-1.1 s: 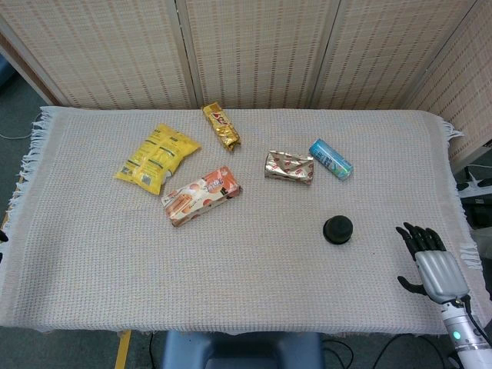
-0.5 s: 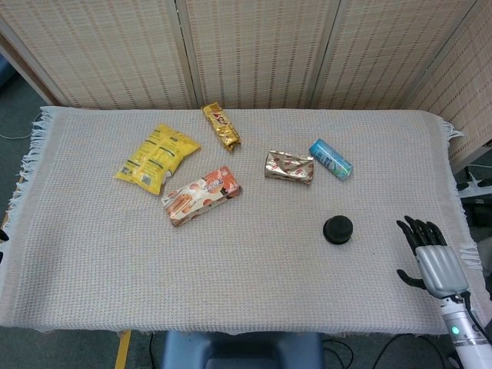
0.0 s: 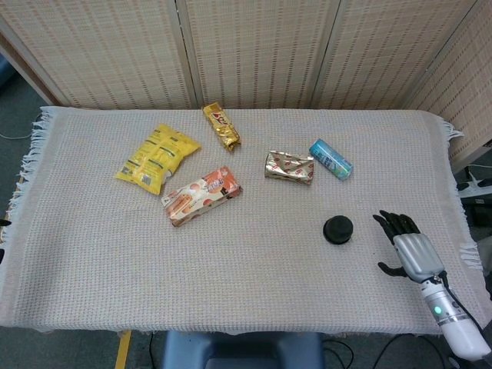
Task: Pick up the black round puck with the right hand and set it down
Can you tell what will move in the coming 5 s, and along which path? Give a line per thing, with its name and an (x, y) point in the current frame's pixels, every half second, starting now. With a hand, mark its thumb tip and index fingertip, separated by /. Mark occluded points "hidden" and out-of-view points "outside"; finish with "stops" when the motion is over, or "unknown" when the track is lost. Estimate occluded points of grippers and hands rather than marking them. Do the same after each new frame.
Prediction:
black round puck lid: (338, 228) (338, 228) (338, 228) (338, 228) (338, 230) (343, 221) (360, 213) (384, 210) (382, 214) (361, 215) (364, 227)
black puck base with dice: (337, 231) (337, 231) (337, 231) (337, 231) (337, 232) (342, 223) (359, 214) (383, 211) (377, 215) (347, 215) (362, 228)
right robot hand: (378, 264)/(374, 216) (357, 251)/(349, 204) (346, 243)/(339, 199) (337, 243)/(330, 202) (334, 245)/(329, 213) (340, 237)/(336, 208) (357, 230)/(355, 199) (380, 227)/(379, 195) (374, 231)/(375, 199) (347, 231)/(348, 198) (361, 242)/(357, 211)

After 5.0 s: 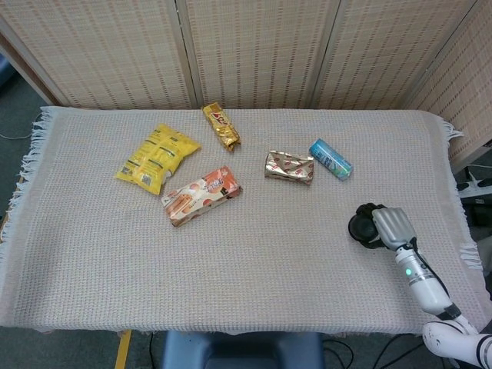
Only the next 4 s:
black round puck lid: (364, 227) (357, 228) (361, 231) (362, 231) (362, 231) (364, 228) (372, 226) (393, 241) (396, 253)
right robot hand: (361, 242)/(357, 211) (354, 243)/(350, 214) (359, 246)/(353, 208) (362, 247)/(354, 205) (362, 248)/(354, 208) (364, 244)/(358, 215) (368, 243)/(362, 214) (391, 253)/(389, 224) (398, 264)/(392, 227)

